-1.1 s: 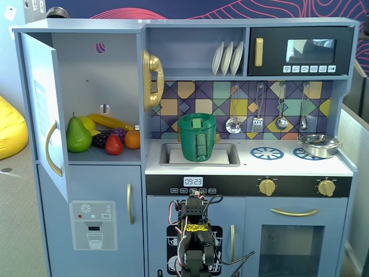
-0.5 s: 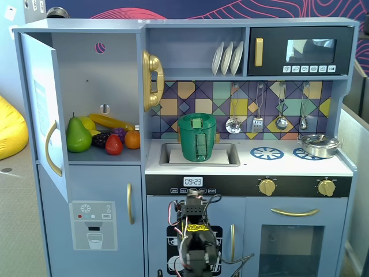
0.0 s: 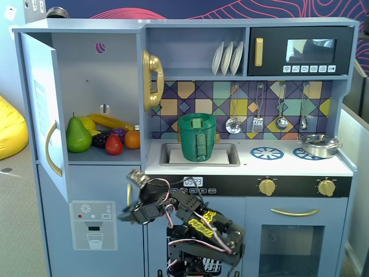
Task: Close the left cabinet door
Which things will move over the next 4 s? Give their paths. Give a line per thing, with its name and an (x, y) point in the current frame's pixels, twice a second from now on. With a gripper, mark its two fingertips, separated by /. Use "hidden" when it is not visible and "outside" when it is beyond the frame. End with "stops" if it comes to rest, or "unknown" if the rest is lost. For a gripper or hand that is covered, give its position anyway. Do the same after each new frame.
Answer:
blue cabinet door with shopping list: (46, 111) (46, 111) (46, 111) (46, 111) (51, 110) (75, 103) (82, 98) stops
black robot gripper: (122, 210)/(118, 218) (82, 207)/(80, 217) (41, 205)/(42, 216) (12, 205)/(12, 216) (22, 197)/(22, 207) (71, 154)/(69, 163) (100, 152)/(95, 161) (137, 171)/(135, 180) (179, 193)/(178, 201)

